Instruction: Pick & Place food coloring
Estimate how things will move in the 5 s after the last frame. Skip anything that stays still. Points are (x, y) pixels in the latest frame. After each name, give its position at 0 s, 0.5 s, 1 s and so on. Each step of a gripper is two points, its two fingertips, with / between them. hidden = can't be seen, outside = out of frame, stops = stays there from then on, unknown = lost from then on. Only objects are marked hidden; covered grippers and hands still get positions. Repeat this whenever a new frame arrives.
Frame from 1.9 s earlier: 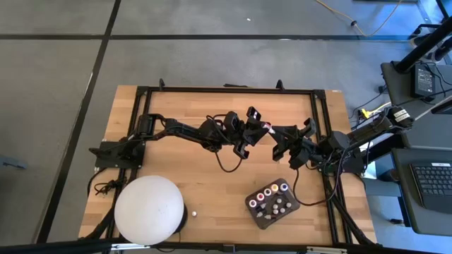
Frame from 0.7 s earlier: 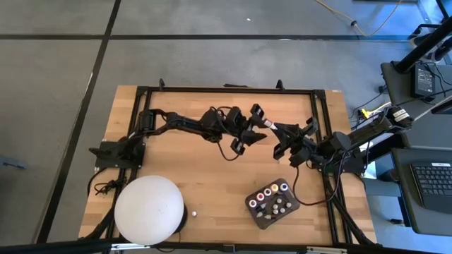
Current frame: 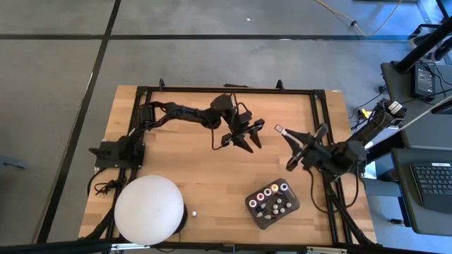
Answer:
red food coloring bottle with white cap: (281, 131) (273, 165) (282, 202) (285, 201) (283, 201) hidden hidden hidden (285, 200) stops
robot's left gripper: (261, 149)/(253, 153) (259, 136)/(254, 141) (256, 138)/(253, 143) (257, 142)/(252, 147) (257, 142)/(252, 147) (257, 142)/(252, 147) (257, 142)/(252, 147) (257, 141)/(252, 146) (245, 166)/(238, 168) (234, 200)/(230, 199) (234, 204)/(238, 205)
robot's right gripper: (283, 133)/(285, 130) (276, 166)/(277, 162) (285, 205)/(285, 202) (290, 203)/(291, 200) (288, 202)/(289, 199) (288, 202)/(288, 199) (287, 202)/(288, 198) (289, 198)/(290, 193) (294, 178)/(294, 172) (292, 163)/(292, 157) (290, 161)/(291, 156)

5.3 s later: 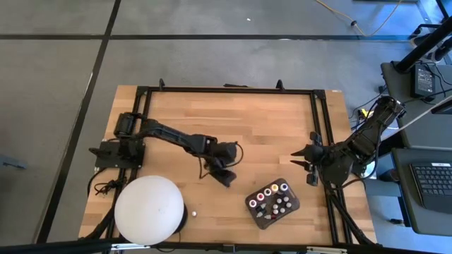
white globe lamp with black base: (150, 210) (150, 210) (150, 210) (150, 210) (148, 212) (146, 214) (144, 215) (143, 218) (141, 219) (141, 219) (147, 214)
robot's left gripper: (225, 186)/(230, 189) (212, 191)/(214, 197) (215, 194)/(216, 202) (212, 200)/(212, 210) (204, 206)/(200, 213) (202, 207)/(197, 213) (199, 211)/(195, 216) (200, 214)/(195, 219) (197, 211)/(192, 215) (196, 212)/(192, 215) (203, 208)/(201, 210)

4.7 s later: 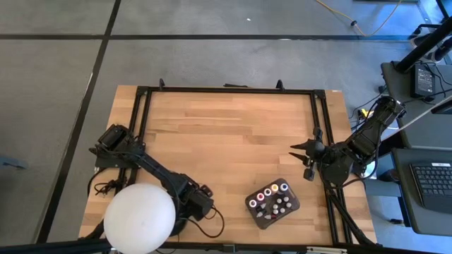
small white-capped food coloring bottle: hidden hidden (250, 172) (258, 154) hidden hidden hidden hidden (256, 150) stops
white globe lamp with black base: (141, 219) (151, 210) stops
robot's left gripper: (196, 212)/(193, 214) (214, 196)/(213, 199) (251, 171)/(250, 174) (258, 153)/(258, 156) (257, 145)/(257, 147) (257, 147)/(257, 150) (257, 147)/(257, 151) (258, 134)/(258, 142) (261, 129)/(261, 138) (253, 129)/(254, 137) (248, 137)/(249, 145)
robot's right gripper: (289, 153)/(290, 147) (288, 153)/(290, 148) (290, 157)/(291, 151) (288, 154)/(289, 149) (285, 156)/(287, 151) (286, 155)/(287, 150) (286, 155)/(287, 150) (285, 153)/(286, 148) (282, 147)/(284, 137) (266, 151)/(268, 137) (258, 150)/(257, 137)

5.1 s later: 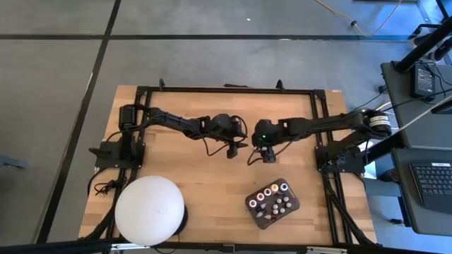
small white-capped food coloring bottle: (256, 150) hidden hidden hidden hidden (282, 190) (283, 208) hidden hidden hidden hidden
robot's right gripper: (257, 151)/(256, 139) (255, 153)/(254, 143) (256, 150)/(256, 146) (256, 149)/(256, 146) (266, 149)/(266, 147) (284, 189)/(284, 186) (286, 204)/(286, 201) (284, 206)/(284, 204) (285, 208)/(286, 205) (284, 208)/(286, 205) (286, 206)/(289, 201)

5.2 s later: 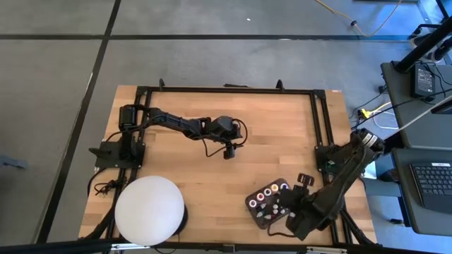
robot's left gripper: (243, 138)/(243, 146) (251, 135)/(250, 143) (224, 120)/(224, 128) (203, 124)/(202, 132) (191, 126)/(190, 133) (188, 129)/(186, 137) (181, 129)/(179, 137) (176, 128)/(175, 137) stops
robot's right gripper: (290, 200)/(292, 194) (287, 185)/(287, 179) (295, 168)/(293, 162) (294, 162)/(292, 156) (287, 158)/(286, 152) (286, 153)/(285, 147) (288, 151)/(287, 145) (286, 153)/(285, 147) (283, 146)/(283, 140) stops

